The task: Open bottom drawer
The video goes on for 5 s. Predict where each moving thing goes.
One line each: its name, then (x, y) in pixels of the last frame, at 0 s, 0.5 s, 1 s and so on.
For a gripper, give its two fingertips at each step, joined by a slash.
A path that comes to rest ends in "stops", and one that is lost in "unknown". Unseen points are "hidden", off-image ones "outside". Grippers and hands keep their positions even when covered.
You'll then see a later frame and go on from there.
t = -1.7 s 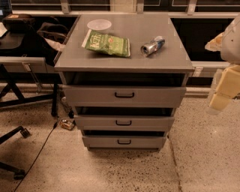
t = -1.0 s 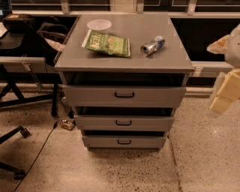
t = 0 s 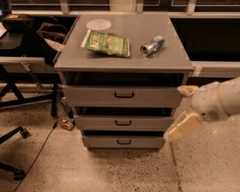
white robot gripper with yellow fingers: (166, 138)/(179, 89) (145, 140)/(164, 98) (133, 146)/(152, 107) (127, 150)/(146, 114) (126, 150)/(145, 113) (135, 158)/(150, 123) (140, 164)/(153, 133) (141, 168)/(155, 140) (141, 169)/(156, 143) (139, 168)/(155, 143) (137, 165)/(154, 143)

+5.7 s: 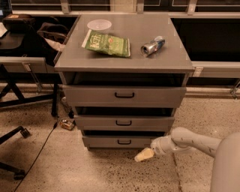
white robot gripper with yellow fingers: (136, 159)/(151, 141) (135, 156)/(150, 139) (134, 155)/(150, 138) (134, 154)/(149, 139) (137, 151)/(146, 141) (139, 148)/(144, 142) (140, 145)/(143, 142) (140, 143)/(143, 140) (141, 141)/(144, 139) (142, 140)/(145, 137) (144, 135)/(146, 132)

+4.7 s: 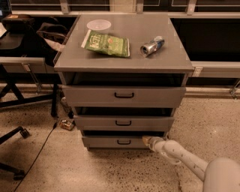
grey drawer with black handle: (124, 140) (124, 140) (124, 140) (124, 140) (124, 140) (124, 141) (124, 141) (124, 145) (124, 146) stops
white robot gripper with yellow fingers: (143, 139)/(145, 137) (144, 135)/(146, 132) (143, 135)/(145, 133) (141, 135)/(143, 133) (143, 136)/(145, 133) (145, 137)/(146, 135) (145, 138)/(147, 135) (148, 141)/(150, 139) (148, 143)/(150, 141) (148, 145)/(150, 143) (149, 147)/(151, 145)

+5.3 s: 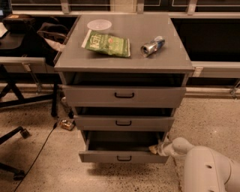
grey drawer with black handle: (124, 148) (124, 150) (124, 151) (124, 151) (124, 152) (124, 153) (125, 155) (125, 156) stops
white robot gripper with yellow fingers: (149, 149)/(151, 147) (151, 151)/(153, 149) (151, 154)/(153, 151) (151, 155)/(153, 153) (150, 157)/(152, 155) (151, 160)/(153, 157) (151, 161)/(153, 159) (152, 165)/(154, 162) (152, 166)/(154, 164) (152, 166)/(154, 164) (148, 167)/(151, 163)

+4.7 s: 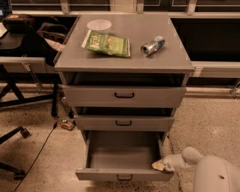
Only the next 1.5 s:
white robot gripper with yellow fingers: (152, 166)/(154, 164) (147, 169)/(152, 162) (145, 171)/(154, 160) (144, 171)/(155, 159)

